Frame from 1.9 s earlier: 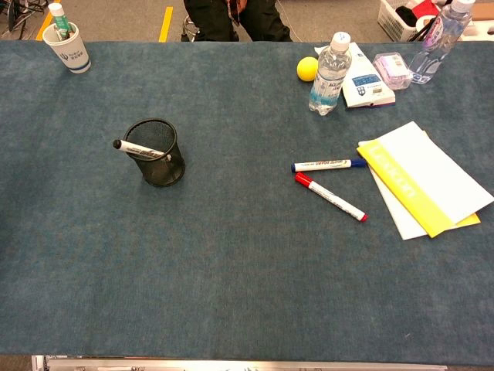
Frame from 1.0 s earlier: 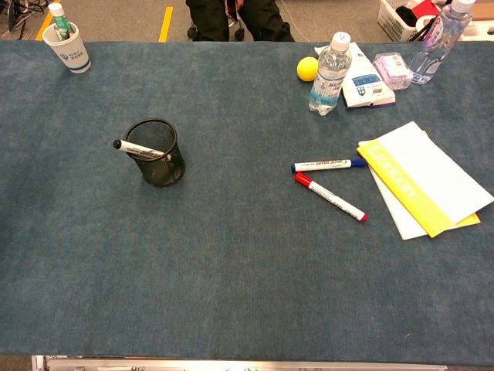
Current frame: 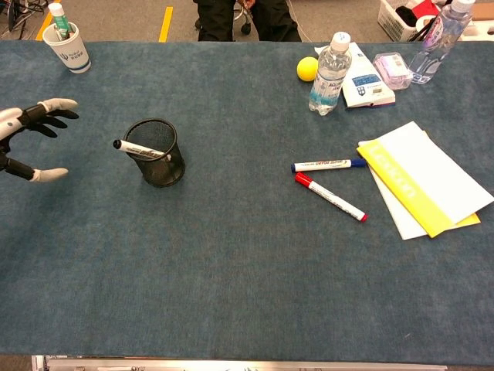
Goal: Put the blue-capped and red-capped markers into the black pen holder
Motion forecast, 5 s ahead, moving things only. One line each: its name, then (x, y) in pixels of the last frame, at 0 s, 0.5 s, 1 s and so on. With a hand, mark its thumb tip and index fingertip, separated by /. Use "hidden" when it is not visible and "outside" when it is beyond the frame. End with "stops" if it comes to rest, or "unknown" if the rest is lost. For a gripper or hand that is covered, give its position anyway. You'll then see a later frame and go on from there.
black mesh pen holder: (156, 152) (156, 152) (156, 152) (157, 152) (160, 153) (158, 150) (154, 147) (146, 152) (140, 158) (139, 159) (133, 156)
black-capped marker: (144, 151) (144, 151) (144, 151) (145, 149) (147, 148) (144, 144) (138, 141) (129, 149) (123, 156) (122, 157) (116, 155)
left robot hand: (67, 172)/(77, 104) (113, 172)/(124, 111) (136, 173)/(148, 114) (154, 172)/(163, 114) (160, 168)/(160, 119) (161, 164)/(155, 117) (155, 165)/(154, 111) (147, 173)/(150, 115) (140, 180)/(147, 121) (139, 182)/(146, 122) (133, 179)/(138, 119)
right robot hand: outside outside outside outside outside outside (492, 97)/(483, 70) (422, 128)/(413, 107) (370, 155)/(361, 139) (342, 165)/(333, 151) (319, 169)/(313, 157)

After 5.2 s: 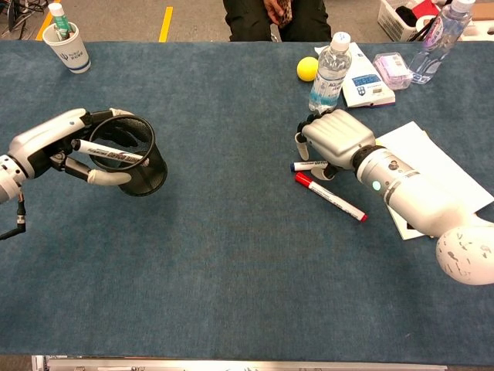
black mesh pen holder: (130, 155) (129, 156) (134, 155) (155, 155) (183, 158) (208, 154) (204, 144) (179, 137) (151, 137) (147, 142) (142, 144)
black-capped marker: (113, 154) (112, 154) (118, 152) (139, 152) (169, 153) (195, 148) (190, 133) (165, 125) (136, 129) (134, 139) (129, 141)
blue-capped marker: (328, 165) (329, 164) (319, 150) (278, 114) (226, 87) (192, 85) (187, 123) (163, 133) (134, 136) (134, 146) (129, 147)
left robot hand: (130, 178)/(136, 117) (129, 178)/(134, 118) (135, 176)/(140, 116) (156, 175)/(161, 118) (184, 177)/(188, 122) (210, 173)/(212, 118) (207, 161)/(208, 108) (181, 157)/(186, 100) (153, 158)/(158, 99) (149, 163)/(154, 105) (145, 165)/(150, 107)
right robot hand: (312, 171)/(306, 158) (313, 173)/(308, 162) (304, 158)/(300, 147) (266, 116)/(264, 100) (215, 85)/(216, 65) (181, 81)/(182, 62) (184, 103)/(180, 71) (242, 114)/(222, 64) (338, 147)/(308, 107) (362, 177)/(329, 150) (359, 196)/(324, 177)

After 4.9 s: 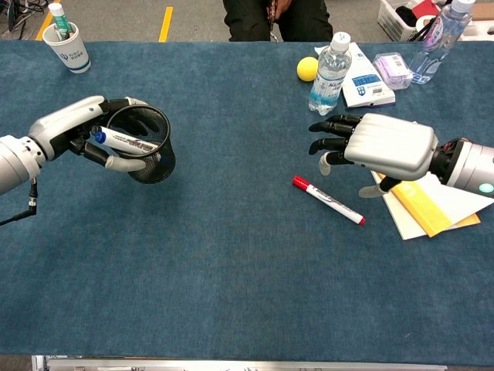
black mesh pen holder: (143, 144) (142, 145) (142, 145) (140, 146) (140, 147) (139, 148) (137, 147) (139, 145) (151, 148) (173, 149) (192, 147)
black-capped marker: (130, 141) (128, 142) (128, 142) (127, 143) (126, 144) (124, 145) (123, 144) (126, 142) (138, 144) (160, 145) (178, 141)
blue-capped marker: (130, 147) (128, 148) (128, 149) (127, 149) (126, 150) (125, 150) (123, 149) (126, 147) (138, 149) (161, 150) (179, 148)
red-capped marker: (329, 200) (329, 200) (327, 200) (324, 202) (323, 204) (323, 206) (330, 203) (325, 179) (300, 141) (246, 106) (199, 96)
left robot hand: (145, 165)/(151, 107) (144, 166)/(150, 108) (144, 166)/(150, 108) (143, 167)/(148, 109) (142, 168)/(147, 110) (141, 168)/(146, 111) (140, 167)/(144, 110) (142, 164)/(146, 108) (153, 167)/(157, 112) (175, 168)/(180, 113) (194, 166)/(198, 111)
right robot hand: (360, 193)/(325, 174) (353, 206)/(321, 191) (349, 210)/(318, 196) (344, 214)/(312, 202) (341, 218)/(315, 208) (338, 219)/(320, 212) (337, 218)/(327, 211) (331, 197)/(324, 187) (304, 158)/(302, 144) (241, 118)/(251, 102) (190, 103)/(207, 88)

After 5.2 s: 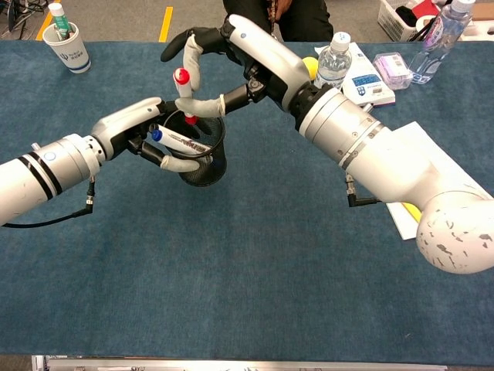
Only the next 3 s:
black mesh pen holder: (197, 147) (198, 144) (192, 155) (191, 161) stops
black-capped marker: (184, 140) (184, 134) (181, 151) (182, 162) (179, 163) stops
blue-capped marker: (184, 147) (185, 142) (182, 158) (183, 166) (181, 167) stops
red-capped marker: (186, 97) (191, 129) (188, 150) (189, 159) (186, 160) stops
left robot hand: (199, 165)/(203, 111) (201, 162)/(205, 106) (194, 173)/(198, 119) (194, 181)/(203, 124) (179, 178)/(194, 117) (126, 153)/(137, 80) (47, 133)/(50, 54)
right robot hand: (177, 103)/(194, 88) (182, 100)/(174, 67) (266, 69)/(252, 23) (307, 75)/(293, 31) (329, 70)/(314, 28) (407, 73)/(392, 35) outside

